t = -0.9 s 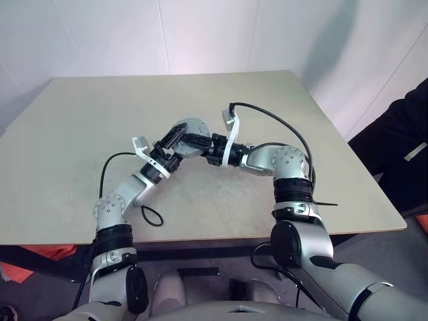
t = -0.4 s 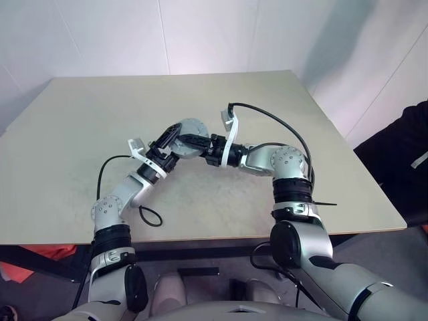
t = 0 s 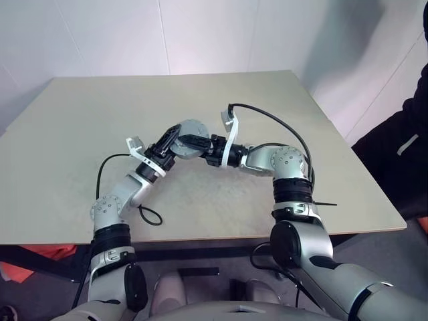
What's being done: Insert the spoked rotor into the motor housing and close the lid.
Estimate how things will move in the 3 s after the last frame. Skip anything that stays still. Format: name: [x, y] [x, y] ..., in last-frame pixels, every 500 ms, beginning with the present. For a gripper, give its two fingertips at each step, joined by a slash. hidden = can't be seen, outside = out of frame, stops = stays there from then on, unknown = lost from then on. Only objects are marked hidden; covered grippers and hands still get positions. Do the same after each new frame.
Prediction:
round grey metal motor housing: [190, 139] [189, 140] [153, 140] [111, 158] [102, 161] [114, 156] [104, 161]
left gripper: [181, 124]/[179, 135] [181, 126]/[179, 136] [142, 130]/[142, 138] [98, 150]/[100, 159] [48, 149]/[52, 161] [110, 125]/[105, 140] [194, 160]/[175, 146]
right gripper: [178, 138]/[181, 146] [174, 135]/[182, 149] [182, 130]/[194, 141] [177, 132]/[190, 144] [181, 140]/[193, 151] [209, 135]/[226, 128] [249, 163]/[263, 147]

